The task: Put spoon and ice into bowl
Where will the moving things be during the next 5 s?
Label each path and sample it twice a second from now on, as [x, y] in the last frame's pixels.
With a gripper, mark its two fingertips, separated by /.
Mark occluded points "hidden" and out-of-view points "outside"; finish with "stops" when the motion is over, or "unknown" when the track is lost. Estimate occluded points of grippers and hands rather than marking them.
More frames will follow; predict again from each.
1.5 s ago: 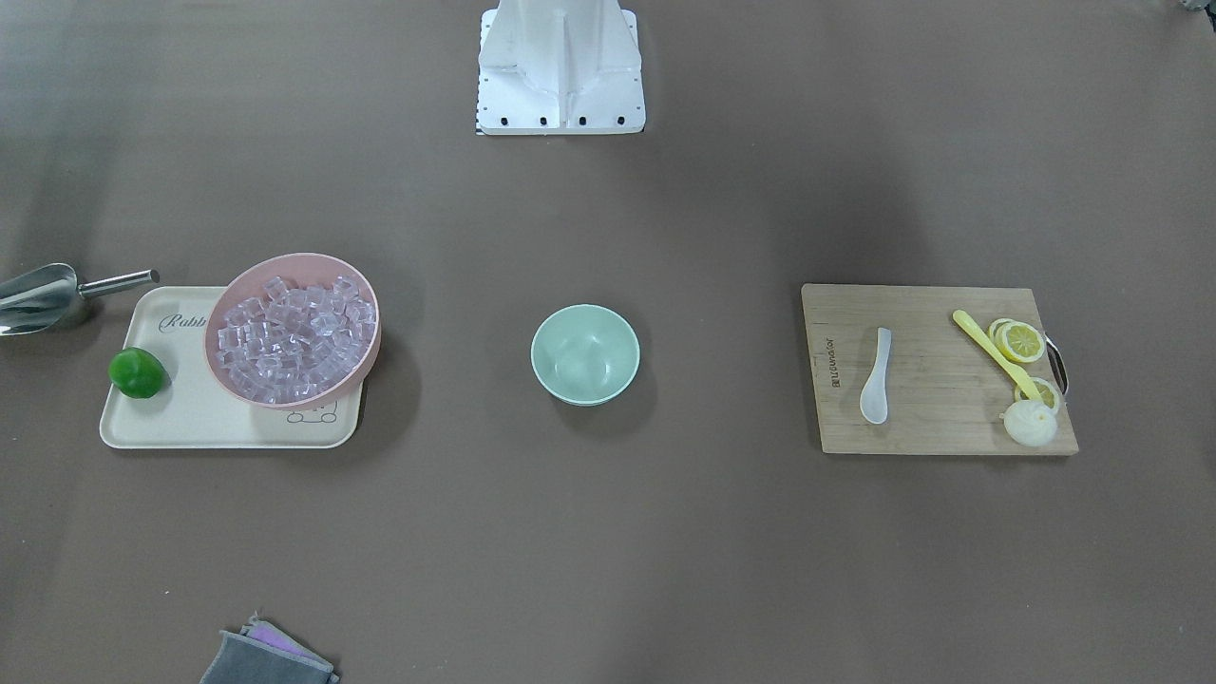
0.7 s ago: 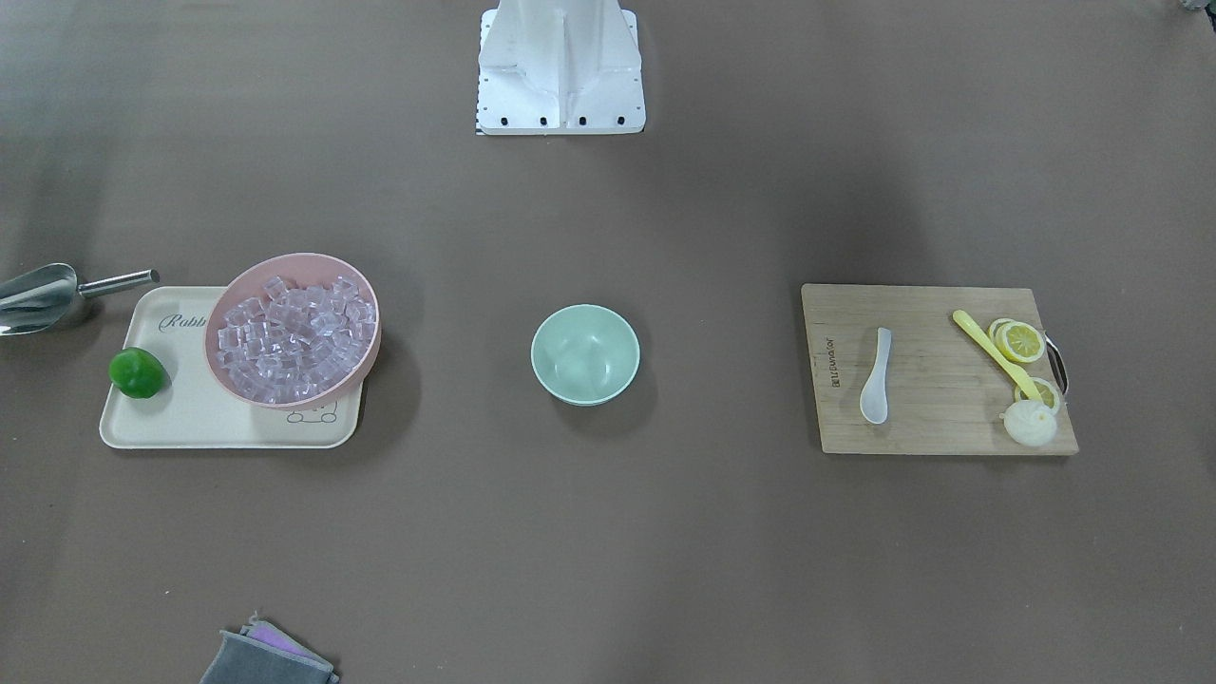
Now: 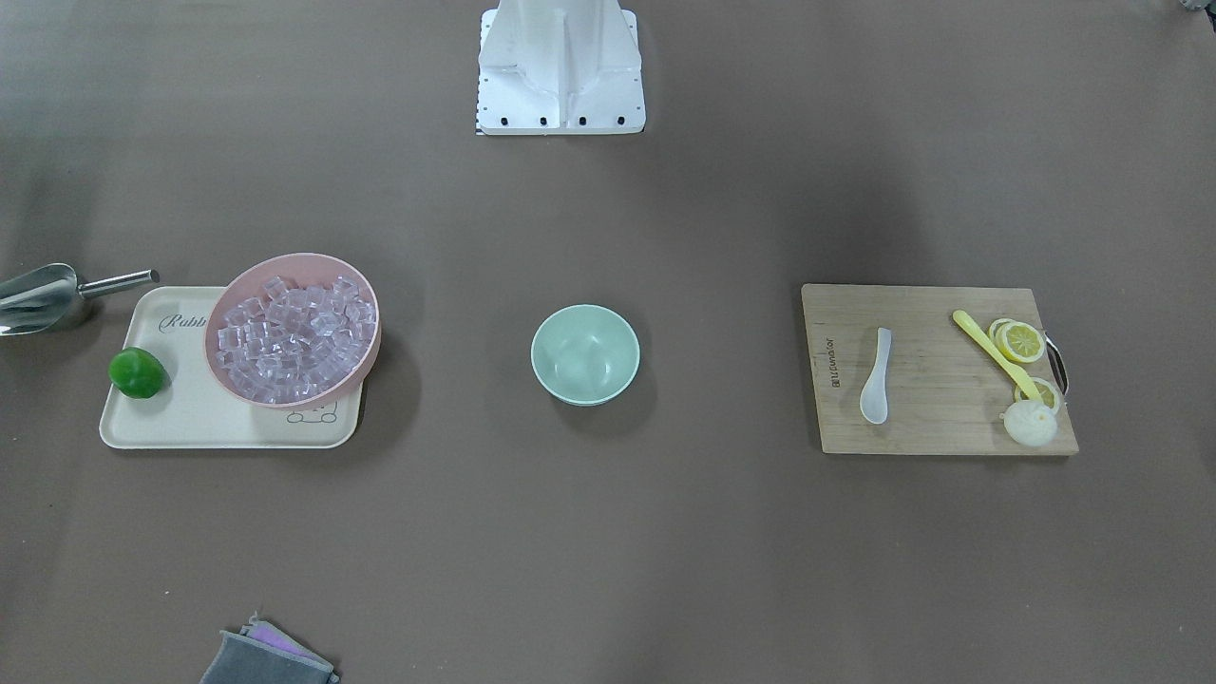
robot's left gripper: outside outside outside outside outside/[1197, 322] [1084, 370]/[1007, 346] [969, 374]/[901, 354] [923, 374]/[869, 358] [911, 380]/[865, 365] [907, 378]/[867, 365] [897, 374]/[868, 364]

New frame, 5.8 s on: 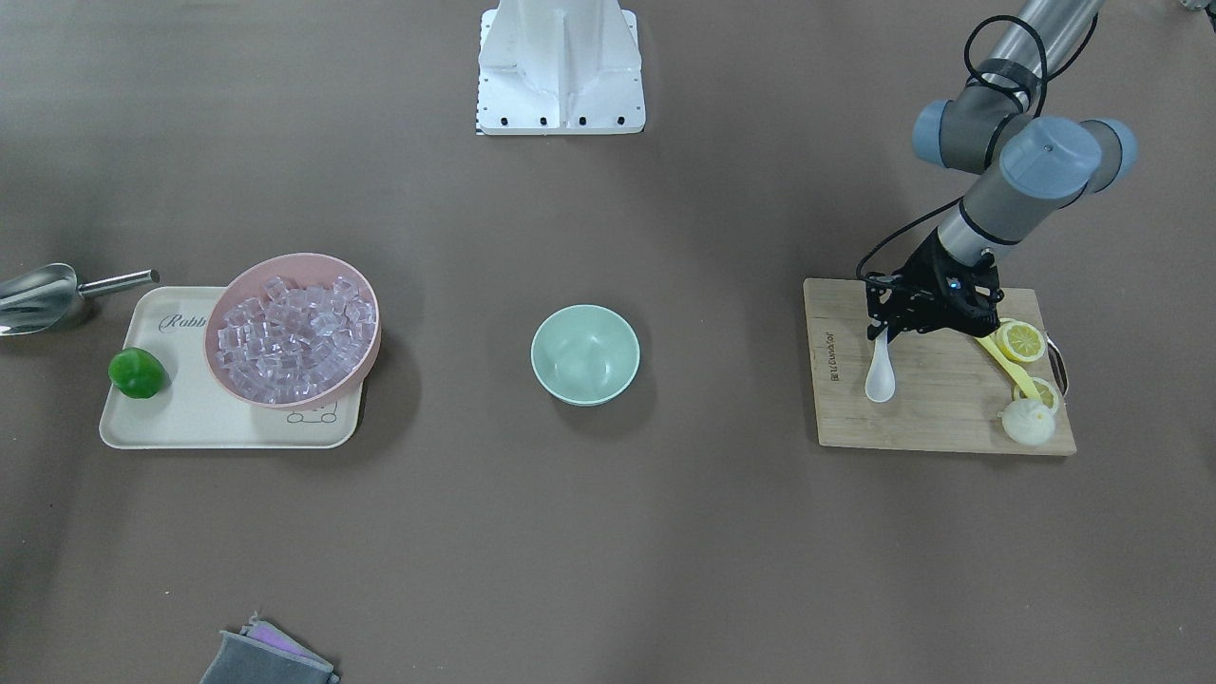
robot's left gripper: [880, 341]/[870, 337] [899, 324]/[889, 319] [883, 334]/[872, 329] [871, 338]/[860, 334] stops
robot's right gripper: outside outside [186, 298]/[103, 316] [279, 305]/[210, 296] [299, 292]/[240, 262] [346, 276]/[288, 247] [351, 287]/[302, 262] [358, 285]/[313, 264] stops

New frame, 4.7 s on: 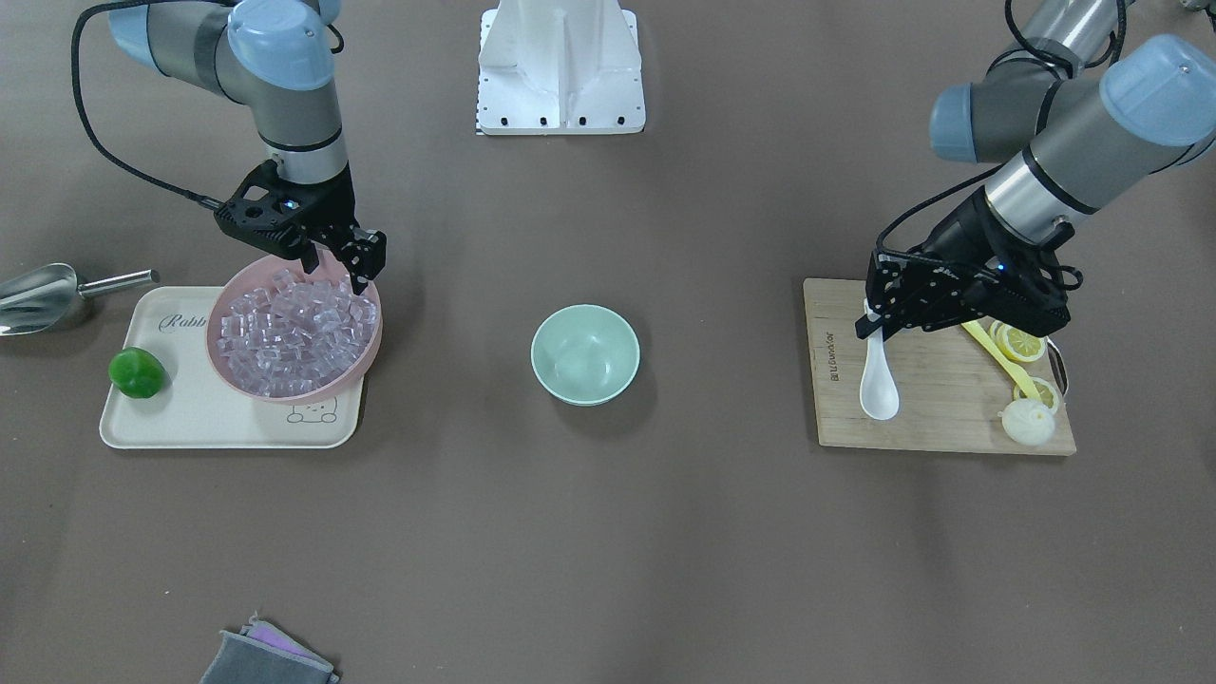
white ceramic spoon: [878, 371] [878, 371] [878, 371] [878, 371] [878, 371] [879, 374] [879, 378] [877, 380] [869, 381] [861, 381] [853, 381]
robot's right gripper: [360, 289]/[314, 270] [362, 290]/[315, 271] [366, 293]/[320, 272] [371, 301]/[327, 277] [376, 291]/[333, 266] [376, 280]/[337, 250] [356, 294]/[326, 259] [369, 314]/[342, 278] [377, 305]/[352, 268] [376, 302]/[353, 264] [360, 303]/[337, 265]

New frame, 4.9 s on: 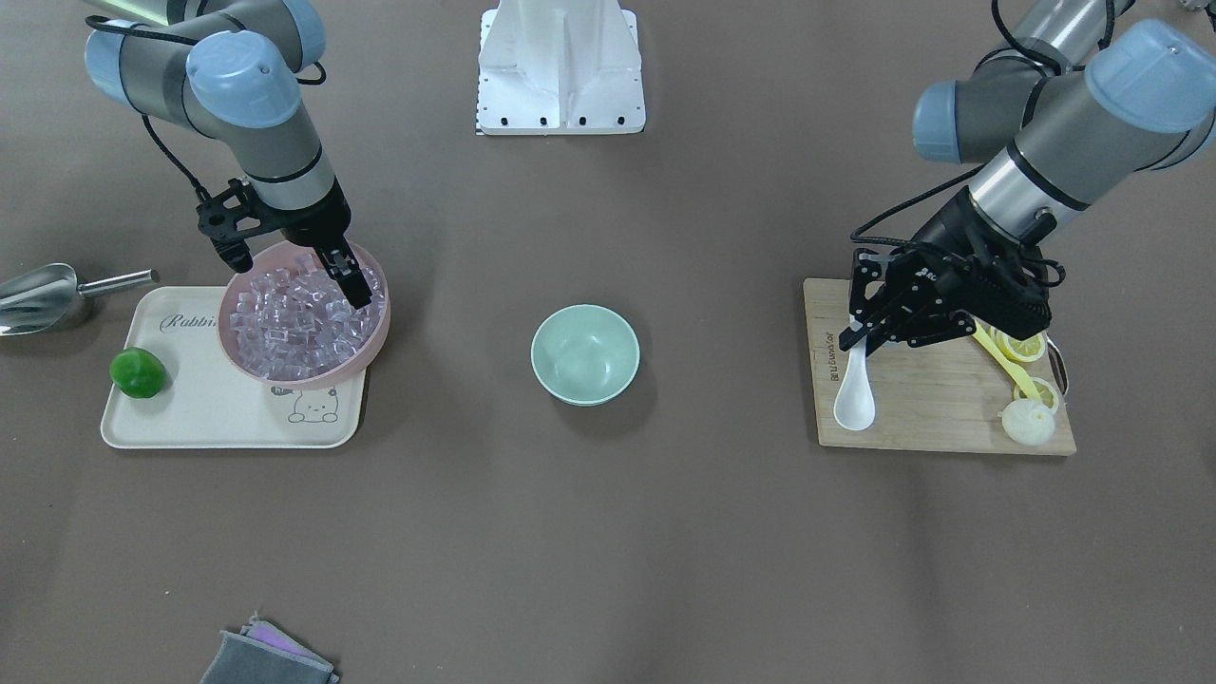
white ceramic spoon: [855, 382] [849, 380] [843, 379] [835, 380] [828, 382] [754, 358] [667, 329] [605, 315] [595, 330] [585, 345] [583, 348]
clear ice cube: [315, 315] [317, 310] [318, 306] [318, 305] [319, 304] [319, 305] [318, 307] [339, 310] [405, 315] [471, 320] [543, 328]
robot's left gripper: [854, 355]/[841, 348] [847, 353]/[835, 346] [844, 350]/[832, 344] [840, 349]/[828, 342] [831, 351]/[818, 344] [736, 323]/[724, 318] [634, 278]/[623, 274] [612, 282]/[601, 279] [641, 315]/[589, 303] [766, 375]/[695, 355] [865, 408]/[793, 383]
robot's right gripper: [362, 303]/[339, 265] [367, 301]/[343, 263] [377, 294]/[355, 260] [377, 284]/[368, 271] [356, 283]/[346, 269] [305, 295]/[291, 283] [296, 316]/[278, 309] [342, 316]/[322, 311] [405, 306]/[385, 303] [495, 333]/[474, 333] [570, 348]/[550, 349]

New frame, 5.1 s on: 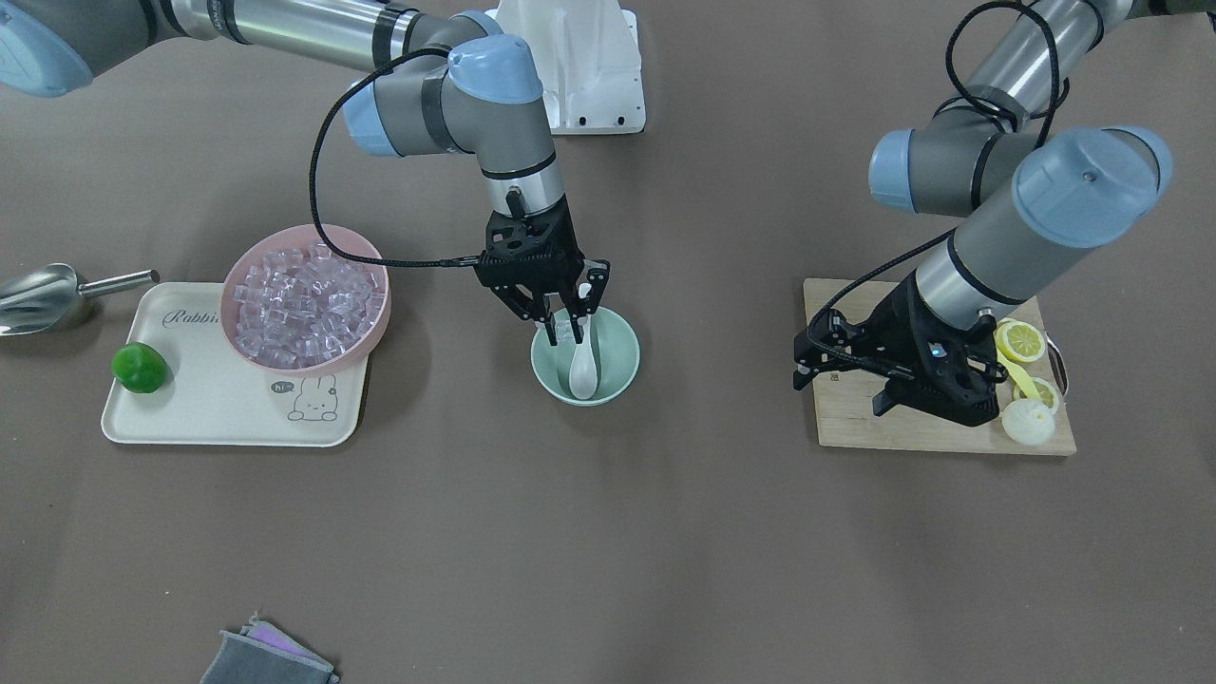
clear ice cube: [564, 331] [566, 344] [567, 358] [568, 372] stops
robot's left gripper: [869, 409]/[797, 385] [903, 414]/[830, 392] [992, 436]/[914, 419] [1109, 441]/[1025, 428] outside/[1210, 354] outside outside outside/[1207, 245] outside/[1204, 217] outside/[1213, 236] outside
robot's right gripper: [574, 343]/[554, 345] [574, 338]/[509, 344] [280, 376]/[192, 380] outside outside outside outside stops

